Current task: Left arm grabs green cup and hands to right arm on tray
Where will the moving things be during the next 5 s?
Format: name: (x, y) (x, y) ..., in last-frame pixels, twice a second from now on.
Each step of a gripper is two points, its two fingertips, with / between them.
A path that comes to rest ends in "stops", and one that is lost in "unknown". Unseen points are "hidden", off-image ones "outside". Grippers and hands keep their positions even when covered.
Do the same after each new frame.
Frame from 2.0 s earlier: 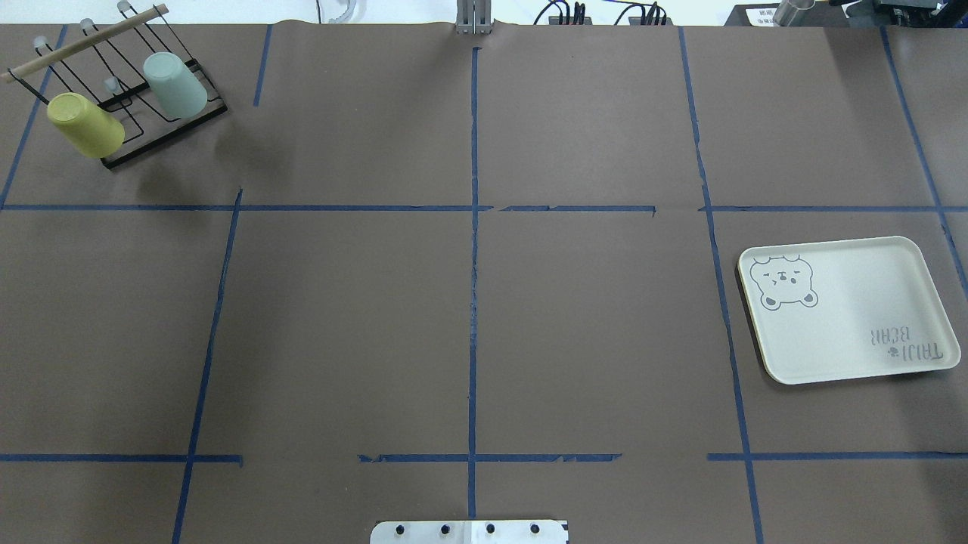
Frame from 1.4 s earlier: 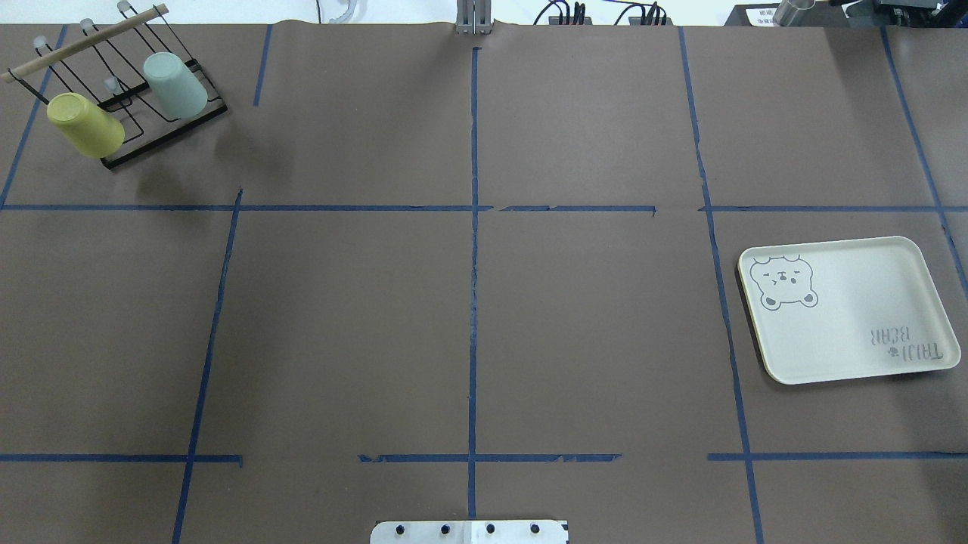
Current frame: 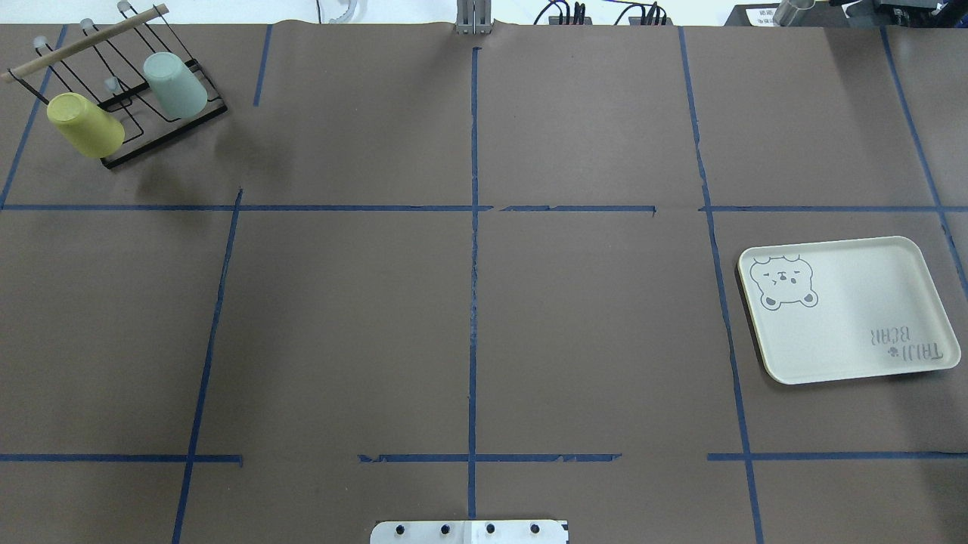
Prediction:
pale green cup: (175, 85) (175, 85) (175, 85) (175, 85) (175, 85) (175, 85) (175, 85) (167, 79) (156, 69) (137, 47) (158, 61)
robot's left gripper: outside outside (9, 127)/(80, 124) (99, 86)/(163, 81) (117, 70)/(179, 64) (125, 69)/(185, 63) (134, 74)/(193, 68) (144, 86)/(201, 81) (130, 59)/(172, 57) (109, 41)/(155, 39) (127, 54)/(175, 47)

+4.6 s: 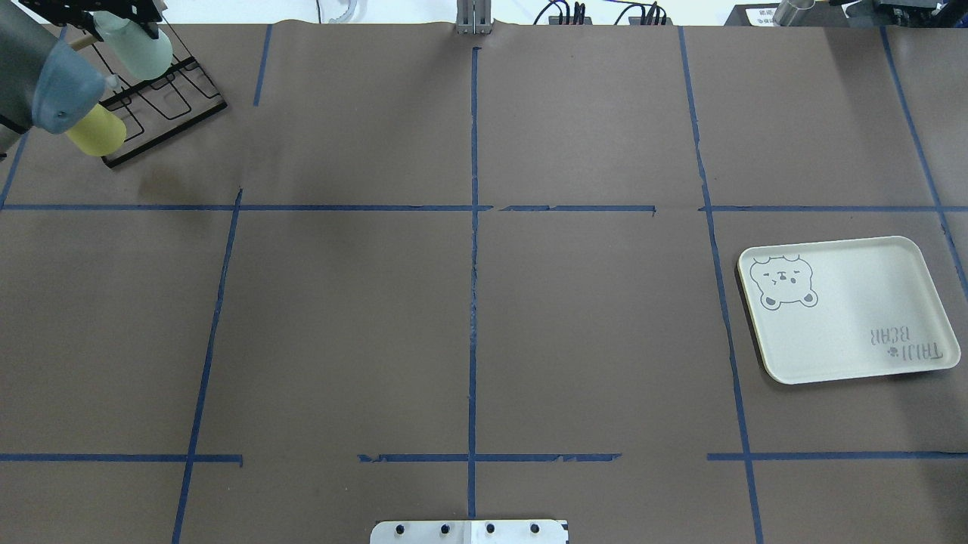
pale green cup: (135, 44) (178, 76) (287, 156) (343, 177) (400, 197) (431, 246) (456, 303) (467, 328) (483, 342) (494, 338) (506, 335)
robot's left gripper: (108, 37)/(155, 35) (149, 73)/(196, 62) (266, 160)/(308, 141) (346, 197)/(377, 166) (387, 215)/(408, 173) (435, 257)/(444, 211) (453, 324)/(455, 276) (461, 349)/(460, 299) (476, 366)/(475, 315) (489, 362)/(486, 310) (502, 358)/(499, 306)
robot's right gripper: outside outside (904, 251)/(945, 249) (721, 232)/(769, 244) (652, 235)/(686, 268) (630, 247)/(630, 299) (594, 257)/(585, 310) (579, 272)/(570, 319) (555, 274)/(548, 321) (540, 275)/(535, 322) (523, 279)/(521, 322)

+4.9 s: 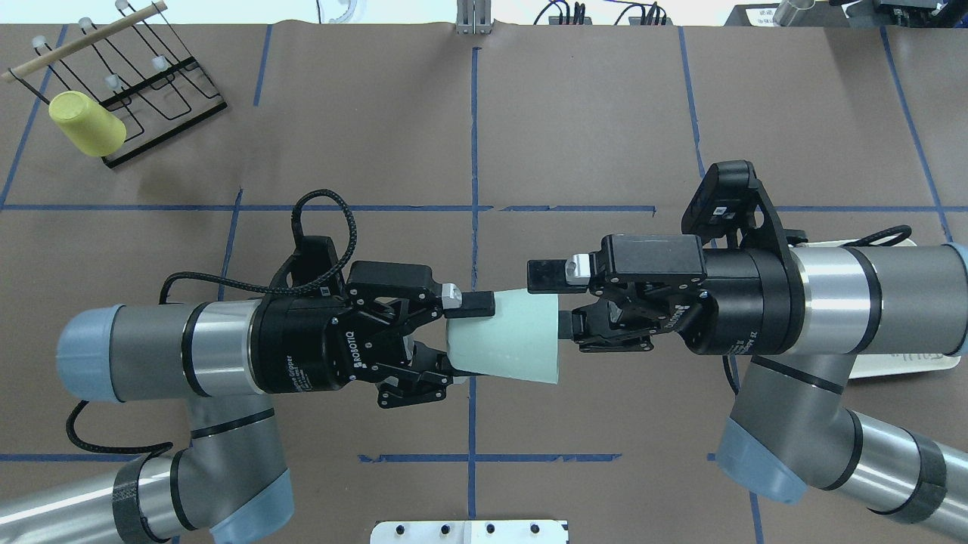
pale green cup: (505, 335) (508, 334) (514, 328) (529, 316) (641, 261) (764, 251) (859, 263) (918, 274) (923, 274) (920, 278) (899, 290)
robot's left gripper: (499, 359)/(496, 306) (504, 356)/(501, 304) (495, 358)/(490, 290) (473, 338)/(463, 261) (427, 279)/(418, 205) (417, 250)/(421, 184) (415, 251)/(428, 191) (412, 249)/(429, 191) (393, 241)/(422, 194) (379, 243)/(413, 202) (332, 253)/(381, 227)
robot's right gripper: (527, 278)/(524, 322) (506, 298)/(507, 318) (507, 308)/(507, 311) (520, 297)/(520, 299) (629, 231)/(629, 234) (748, 232)/(749, 234) (885, 260)/(886, 260) (899, 269)/(901, 270) (906, 266)/(908, 266) (892, 276)/(895, 276) (870, 292)/(873, 291)

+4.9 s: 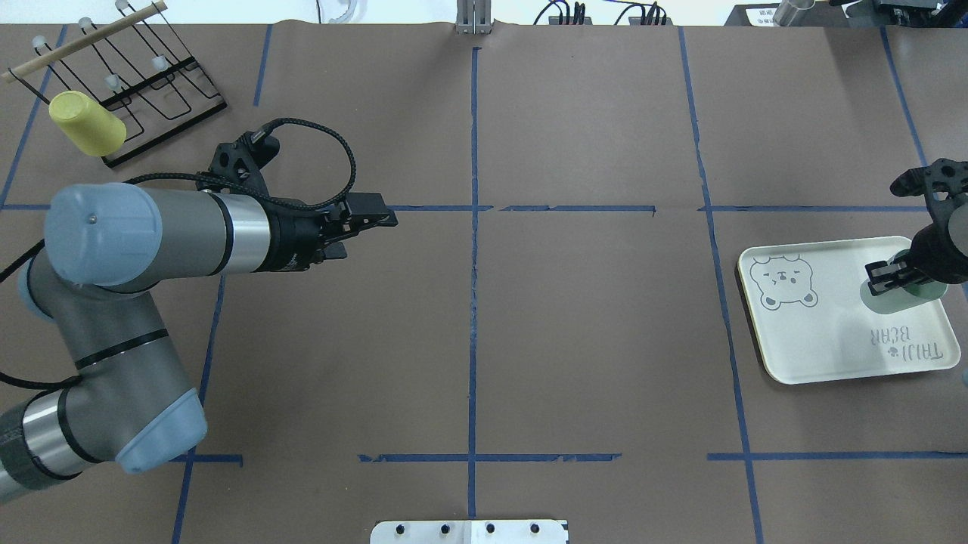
pale green cup: (903, 289) (884, 295) (864, 297) (855, 296) stops
robot's left gripper: (347, 249)/(392, 220) (285, 260)/(341, 246) (276, 261)/(333, 248) (275, 260)/(332, 247) (184, 272)/(246, 274) (13, 282)/(81, 302) outside outside outside outside outside
robot's right gripper: (874, 289)/(876, 289) (855, 298)/(858, 297) (833, 300)/(836, 299) (820, 297)/(853, 289) (876, 252)/(936, 243) outside outside outside outside stops

